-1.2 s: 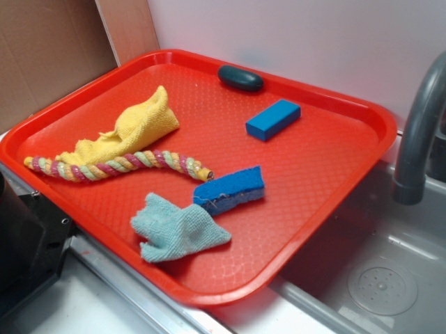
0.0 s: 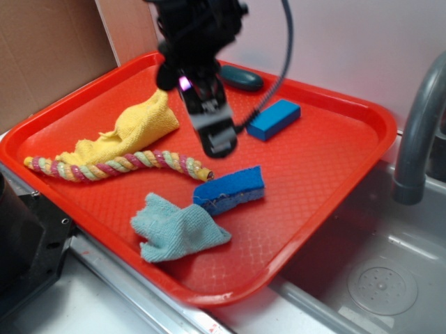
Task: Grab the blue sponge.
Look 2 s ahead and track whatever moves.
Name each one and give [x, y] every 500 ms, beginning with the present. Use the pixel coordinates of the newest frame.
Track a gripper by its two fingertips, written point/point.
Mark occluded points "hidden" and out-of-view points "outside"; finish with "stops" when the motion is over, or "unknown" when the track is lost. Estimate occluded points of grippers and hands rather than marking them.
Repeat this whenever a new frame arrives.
blue sponge: [229, 190] [229, 190] [229, 190] [213, 180] [186, 164]
light teal cloth: [177, 230] [177, 230] [177, 230] [169, 226] [155, 220]
robot's right gripper: [209, 108]/[229, 148] [221, 146]/[241, 186] [226, 158]/[247, 199] [264, 190]/[285, 231] [236, 175]/[248, 204]

